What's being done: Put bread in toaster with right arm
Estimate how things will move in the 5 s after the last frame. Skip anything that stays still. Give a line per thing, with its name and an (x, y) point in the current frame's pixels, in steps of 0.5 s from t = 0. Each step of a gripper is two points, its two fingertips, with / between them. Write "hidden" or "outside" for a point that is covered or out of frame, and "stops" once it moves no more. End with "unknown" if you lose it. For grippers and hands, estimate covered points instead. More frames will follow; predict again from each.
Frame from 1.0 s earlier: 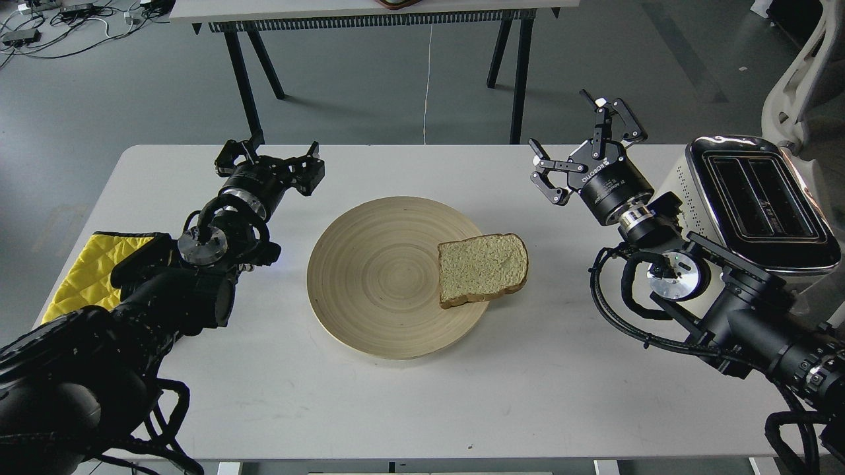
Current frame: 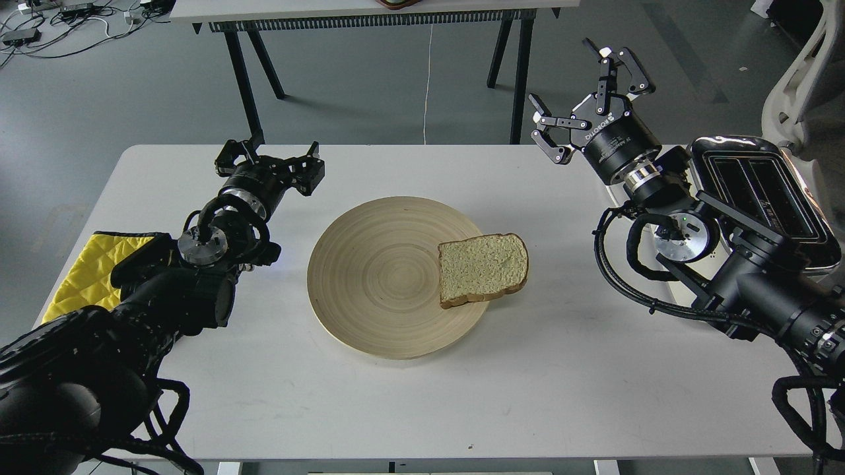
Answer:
slice of bread: (482, 269) (482, 269) (482, 269) (482, 269) (482, 269) (482, 269) (480, 269) (477, 261) (490, 204) (611, 75) (778, 87)
robot's right gripper: (586, 46)/(536, 95) (510, 76)/(492, 129) (525, 130)/(527, 176) (543, 190)/(551, 230) (527, 227)/(538, 262) (513, 240)/(522, 260) (512, 244)/(517, 257) (507, 237)/(509, 243) (515, 172)/(515, 177) (656, 2)/(660, 6) (824, 24)/(832, 25)

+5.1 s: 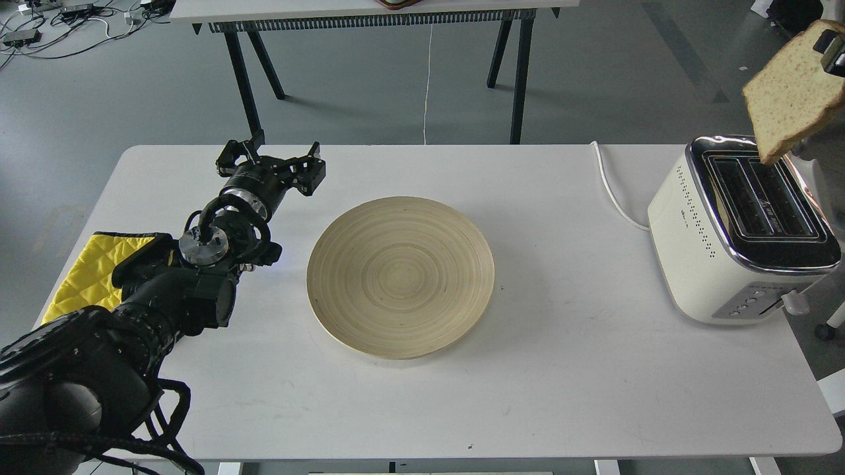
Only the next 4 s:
slice of bread: (797, 92) (797, 163) (769, 158) (774, 171) (773, 183) (751, 198) stops
robot's right gripper: (830, 40)/(837, 41) (827, 117)/(834, 119) (798, 111)/(804, 113) (799, 126)/(805, 128) (791, 130)/outside (758, 46)/(802, 78) (594, 7)/(583, 73) (588, 62)/(541, 113) unknown

